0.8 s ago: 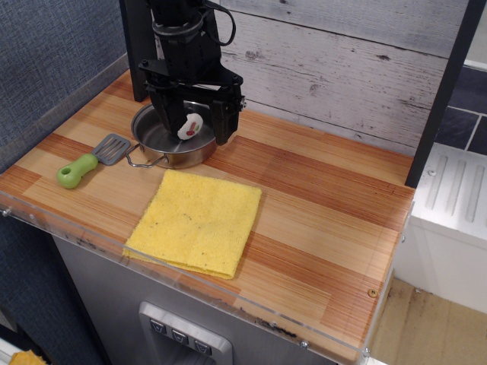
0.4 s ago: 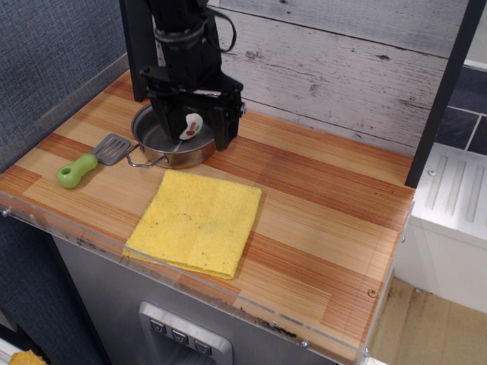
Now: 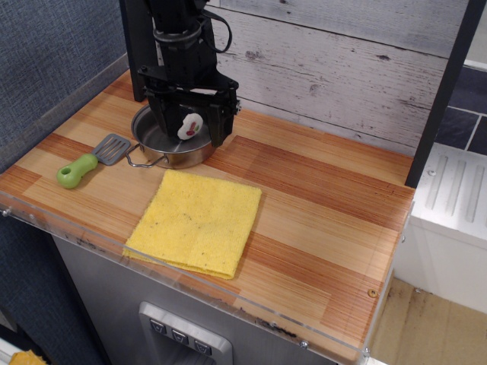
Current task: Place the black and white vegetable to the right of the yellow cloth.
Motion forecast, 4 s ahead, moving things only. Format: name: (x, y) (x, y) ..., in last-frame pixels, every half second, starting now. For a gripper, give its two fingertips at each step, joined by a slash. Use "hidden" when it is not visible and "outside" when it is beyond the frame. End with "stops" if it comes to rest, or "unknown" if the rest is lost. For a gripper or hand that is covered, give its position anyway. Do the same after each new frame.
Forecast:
black and white sushi roll: (185, 123) (184, 123) (183, 122) (182, 123) (180, 107) (221, 129) (254, 172) (279, 215) (294, 240)
black robot gripper: (170, 135)/(218, 145) (162, 129)/(209, 140) (157, 127)/(203, 138) (159, 135)/(203, 144) (163, 124)/(198, 130) (203, 146)/(238, 153) (223, 172)/(265, 186) (231, 193)/(282, 214) (237, 206)/(292, 230)

